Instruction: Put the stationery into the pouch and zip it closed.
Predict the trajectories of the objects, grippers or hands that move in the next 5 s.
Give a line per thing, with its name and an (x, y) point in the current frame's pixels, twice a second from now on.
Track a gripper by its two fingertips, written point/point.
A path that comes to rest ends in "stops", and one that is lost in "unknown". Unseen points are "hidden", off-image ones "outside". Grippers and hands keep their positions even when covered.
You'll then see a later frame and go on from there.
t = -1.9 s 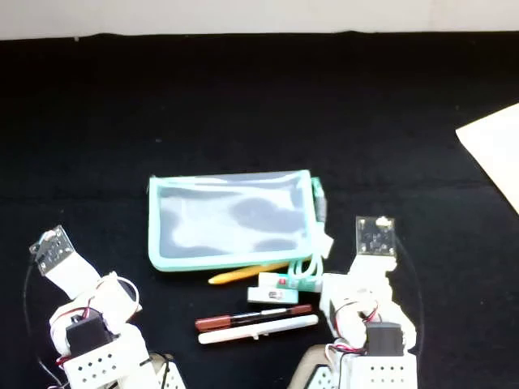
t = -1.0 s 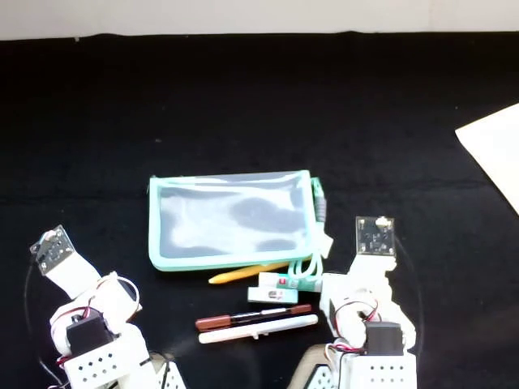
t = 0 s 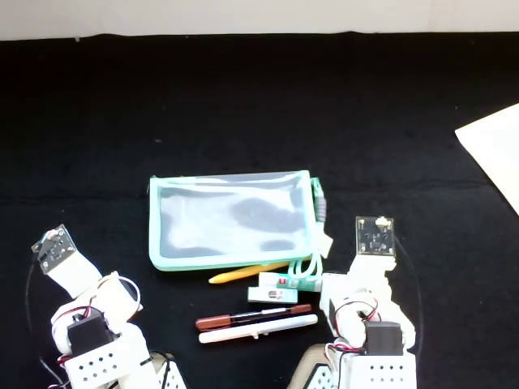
clear pouch with mint trim: (233, 220) (233, 220) (233, 220) (233, 220) (233, 220) (231, 218) (229, 216) (228, 214) (229, 213) (229, 211) (219, 207)
left gripper: (137, 306)/(131, 310) (143, 300)/(136, 303) (132, 243)/(101, 263) (152, 221)/(101, 236) (171, 236)/(121, 234) (156, 228)/(113, 230) (151, 225)/(109, 229) (155, 226)/(113, 229) (161, 226)/(118, 228) (167, 227)/(123, 227) (167, 213)/(117, 216)
right gripper: (347, 305)/(355, 305) (347, 305)/(355, 305) (358, 296)/(368, 293) (340, 276)/(369, 268) (314, 259)/(350, 250) (307, 253)/(336, 245) (308, 252)/(321, 247) (312, 220)/(321, 216) (316, 181)/(325, 178) (321, 142)/(329, 139) (302, 90)/(312, 89)

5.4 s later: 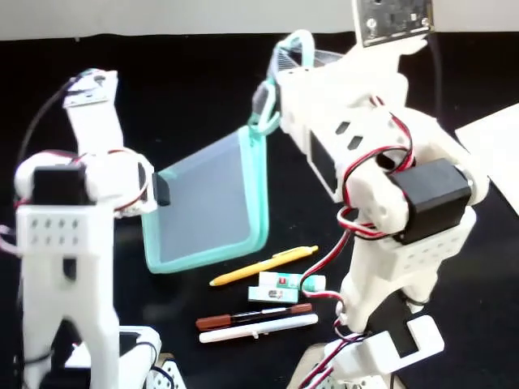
clear pouch with mint trim: (208, 203) (189, 207) (166, 216) (143, 220) (127, 204) (131, 219) (109, 229) (75, 232) (73, 227) stops
left gripper: (166, 199)/(109, 204) (143, 166)/(82, 186) (133, 181)/(75, 205) (126, 219)/(74, 240) (128, 277)/(85, 284) (164, 252)/(122, 255) (172, 256)/(144, 256) (153, 253)/(140, 253) (62, 243)/(54, 242) (10, 275)/(7, 282) outside
right gripper: (281, 47)/(294, 47) (189, 67)/(202, 63) (130, 59)/(143, 52) (88, 47)/(101, 38) (74, 46)/(87, 37) (49, 53)/(62, 41) (26, 62)/(39, 51) (19, 99)/(29, 88) (42, 102)/(50, 93) (52, 108)/(60, 99) (54, 109)/(62, 100)

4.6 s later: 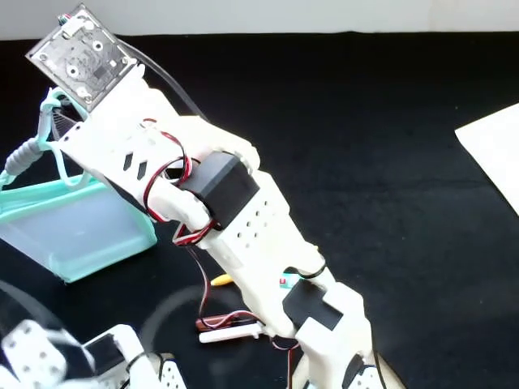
clear pouch with mint trim: (72, 227) (72, 227) (72, 229) (72, 237) (72, 241) (71, 246) (71, 239) (71, 232) (71, 228) stops
left gripper: (2, 284)/(0, 292) outside outside outside outside outside outside outside outside outside (4, 212)/(0, 216)
right gripper: (54, 109)/(62, 100) (54, 109)/(62, 100) (53, 110)/(62, 101) (53, 110)/(62, 101) (48, 113)/(57, 104) (28, 105)/(36, 96) (23, 97)/(32, 88) (18, 90)/(27, 81) (15, 86)/(24, 77) (15, 87)/(24, 78) (102, 100)/(110, 93)

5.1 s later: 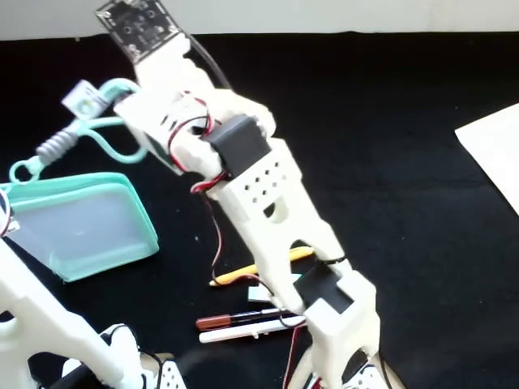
clear pouch with mint trim: (73, 225) (74, 224) (75, 220) (75, 216) (75, 217) (75, 218) (75, 219) (76, 228) (78, 243) stops
left gripper: (4, 212)/(0, 216) (6, 209)/(0, 213) (6, 208)/(0, 212) (6, 207)/(0, 211) (6, 210)/(0, 214) (5, 213)/(0, 217) (5, 216)/(0, 220) (13, 229)/(6, 233) (28, 245)/(20, 250) stops
right gripper: (123, 104)/(131, 96) (180, 144)/(187, 137) (206, 134)/(214, 127) (233, 123)/(241, 118) (223, 147)/(244, 136) (217, 165)/(250, 149) (239, 198)/(271, 180) (265, 262)/(291, 240) (273, 285)/(295, 260) (273, 295)/(289, 262) (269, 306)/(276, 262)

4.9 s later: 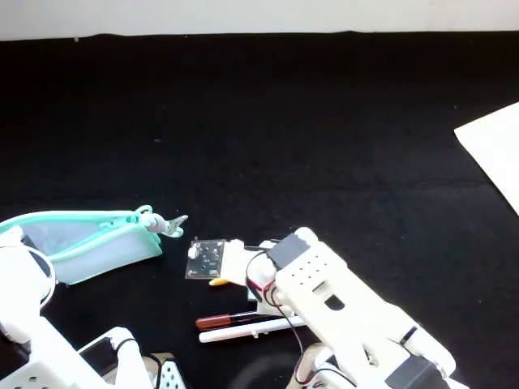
yellow pen: (264, 266) (262, 265) (252, 250) (232, 188) (204, 109) (98, 153) (57, 175) (42, 176) (38, 182) (32, 178) (24, 172)
eraser in light blue sleeve: (272, 295) hidden (257, 263) (238, 208) (195, 126) (97, 186) (60, 211) (46, 211) (44, 216) (37, 210) (29, 201)
green and white glue stick: hidden hidden (290, 292) (288, 282) (313, 283) (316, 280) stops
right gripper: (269, 306)/(277, 261) (266, 301)/(271, 264) (253, 270)/(262, 250) (229, 213)/(245, 193) (180, 132)/(214, 122) (82, 199)/(115, 168) (44, 225)/(75, 190) (30, 223)/(61, 191) (29, 227)/(61, 196) (22, 222)/(53, 191) (13, 213)/(43, 182)

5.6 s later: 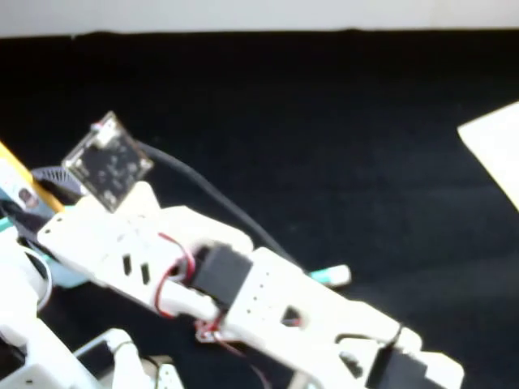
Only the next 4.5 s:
yellow pen: (15, 165) (22, 174) (39, 178) (55, 168) (39, 183) (23, 199) hidden (69, 234) stops
eraser in light blue sleeve: (19, 190) (29, 200) (48, 208) (62, 201) (50, 212) (38, 222) (49, 239) (56, 241) stops
right gripper: (2, 203)/(32, 172) (13, 213)/(42, 183) (35, 219)/(66, 187) (51, 213)/(93, 166) (57, 216)/(98, 169) (64, 218)/(102, 171) (58, 232)/(93, 185) (85, 171)/(130, 134) (208, 129)/(261, 109) (272, 239)/(308, 211)

